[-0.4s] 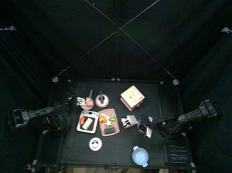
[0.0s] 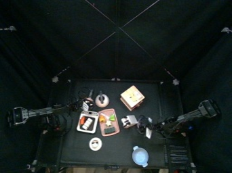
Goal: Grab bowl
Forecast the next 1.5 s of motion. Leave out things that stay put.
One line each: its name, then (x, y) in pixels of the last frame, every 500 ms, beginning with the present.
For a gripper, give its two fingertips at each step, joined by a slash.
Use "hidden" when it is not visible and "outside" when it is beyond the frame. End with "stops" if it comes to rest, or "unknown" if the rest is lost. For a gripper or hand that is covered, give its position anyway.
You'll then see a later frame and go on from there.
robot's left gripper: (91, 100)/(95, 103) (99, 114)/(100, 121) (98, 129)/(95, 136) (98, 131)/(95, 138)
robot's right gripper: (138, 130)/(138, 128) (139, 138)/(139, 136) (141, 145)/(141, 143) (142, 151)/(143, 146)

